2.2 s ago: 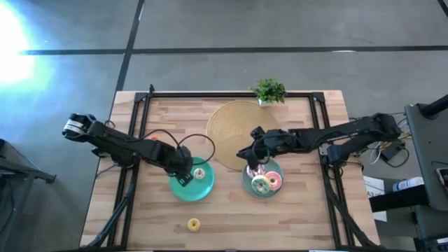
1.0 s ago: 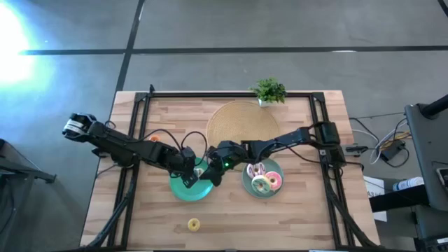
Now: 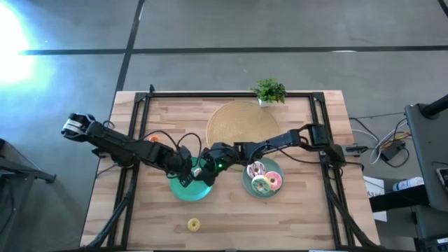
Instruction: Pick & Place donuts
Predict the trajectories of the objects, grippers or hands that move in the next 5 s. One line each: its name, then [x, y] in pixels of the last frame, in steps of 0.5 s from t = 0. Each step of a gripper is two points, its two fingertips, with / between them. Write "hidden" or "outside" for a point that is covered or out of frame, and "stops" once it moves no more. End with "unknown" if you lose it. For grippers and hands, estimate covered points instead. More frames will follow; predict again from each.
small blue donut: hidden hidden hidden [184, 188] [184, 188] [187, 185] [192, 178] [197, 171] [201, 167] [204, 166] [207, 166]
robot's left gripper: [183, 166]/[189, 173] [187, 169]/[193, 176] [185, 172]/[190, 179] [176, 181]/[181, 189] [178, 182]/[183, 189] [182, 180]/[185, 185] [187, 184]/[187, 184] [195, 175]/[195, 175] [198, 165]/[198, 165] [203, 164]/[203, 164] [206, 162]/[206, 162]
robot's right gripper: [194, 180]/[195, 179] [196, 177]/[196, 177] [197, 176]/[197, 176] [201, 174]/[202, 174] [202, 177]/[202, 177] [203, 178]/[203, 177] [206, 173]/[206, 172] [208, 169]/[208, 169] [210, 167]/[208, 162] stops

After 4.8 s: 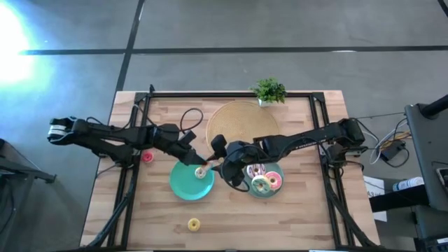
small blue donut: [206, 167] [209, 166] [211, 166] [206, 173] hidden hidden hidden [203, 185] stops
robot's left gripper: [206, 162]/[206, 162] [206, 161]/[206, 161] [202, 160]/[204, 161] [186, 152]/[190, 156] [177, 153]/[181, 157] [175, 152]/[179, 157] [174, 152]/[179, 157] [173, 162]/[177, 167] [156, 148]/[163, 150] [153, 141]/[160, 143] [154, 140]/[161, 143]
robot's right gripper: [212, 168]/[208, 161] [211, 166]/[210, 164] [213, 166]/[212, 165] [207, 169]/[207, 169] [197, 183]/[198, 183] [202, 186]/[203, 185] [204, 184]/[206, 180] [207, 166]/[209, 160] [212, 158]/[214, 152] stops

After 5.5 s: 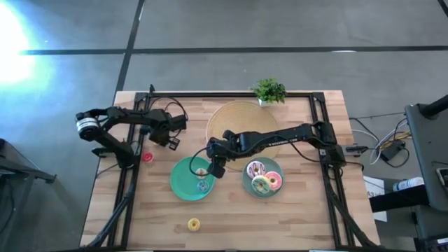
small pink sprinkled donut: hidden hidden [195, 147] [203, 161] [208, 164] [210, 165] [211, 165] [216, 165] [203, 169] [195, 170] [192, 169]
robot's left gripper: [159, 142]/[161, 143] [177, 137]/[177, 137] [194, 145]/[194, 145] [201, 161]/[201, 161] [208, 162]/[208, 162] [208, 165]/[208, 165] [211, 164]/[211, 164] [206, 158]/[208, 162] [195, 167]/[197, 172] [189, 165]/[190, 171] [181, 156]/[182, 161]
robot's right gripper: [213, 158]/[216, 153] [217, 154]/[219, 149] [214, 155]/[214, 149] [212, 162]/[211, 151] [213, 165]/[211, 154] [213, 165]/[212, 158] [214, 164]/[214, 161] [218, 164]/[218, 164] [207, 168]/[207, 168] [197, 169]/[197, 169] [192, 167]/[192, 167]

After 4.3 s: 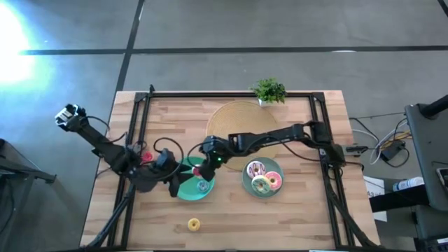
small pink donut: [147, 157] hidden hidden hidden hidden hidden [147, 157] [146, 157] [144, 157] [149, 156] [157, 155]
robot's left gripper: [191, 168]/[193, 173] [183, 158]/[184, 163] [177, 152]/[178, 157] [172, 147]/[172, 152] [168, 146]/[170, 151] [164, 152]/[168, 154] [158, 152]/[163, 154] [148, 157]/[153, 161] [148, 158]/[153, 161] [155, 159]/[160, 161] [168, 146]/[174, 148]
robot's right gripper: [200, 170]/[200, 170] [194, 170]/[194, 170] [195, 165]/[195, 165] [195, 167]/[198, 164] [197, 165]/[200, 159] [212, 150]/[215, 143] [229, 147]/[233, 141] [229, 151]/[233, 145] [229, 151]/[233, 145] stops

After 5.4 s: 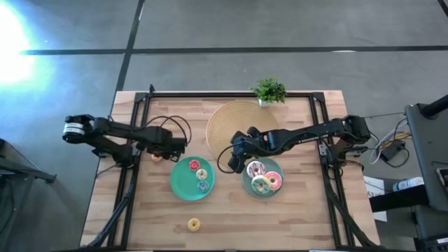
small pink donut: [157, 155] hidden hidden hidden hidden [213, 159] [219, 160] [221, 159] [226, 162] [215, 171] [204, 176]
robot's left gripper: [159, 151]/[164, 153] [159, 156]/[165, 158] [160, 156]/[164, 157] [171, 152]/[171, 152] [209, 155]/[209, 155] [212, 158]/[212, 158] [221, 160]/[221, 160] [221, 157]/[221, 157] [220, 153]/[221, 155] [200, 151]/[202, 153] [182, 155]/[184, 157]
robot's right gripper: [232, 153]/[236, 147] [232, 153]/[236, 147] [232, 153]/[236, 147] [232, 154]/[235, 148] [223, 159]/[224, 152] [218, 162]/[218, 151] [220, 163]/[220, 151] [222, 162]/[221, 154] [224, 161]/[224, 160] [224, 172]/[224, 171] [205, 177]/[205, 176]

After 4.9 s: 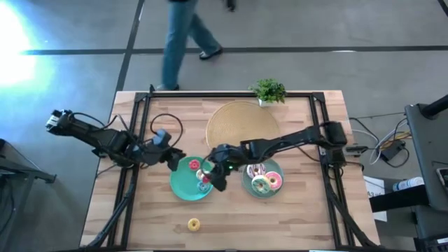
small pink donut: [206, 178] [199, 170] [193, 163] [193, 161] [192, 161] [192, 160] [191, 160] [188, 163] [183, 169] stops
robot's left gripper: [183, 151]/[185, 153] [178, 168]/[179, 173] [184, 168]/[184, 174] [188, 166]/[189, 171] [190, 162]/[190, 167] [190, 159]/[191, 164] [191, 162]/[191, 162] [188, 163]/[188, 163] [179, 173]/[179, 173] [181, 170]/[181, 170] [179, 174]/[181, 179]
robot's right gripper: [209, 178]/[209, 177] [195, 170]/[195, 170] [195, 165]/[195, 165] [194, 161]/[195, 161] [193, 161]/[193, 161] [192, 162]/[193, 162] [192, 161]/[193, 161] [190, 161]/[195, 161] [191, 159]/[198, 158] [192, 159]/[198, 158] [196, 157]/[202, 155]

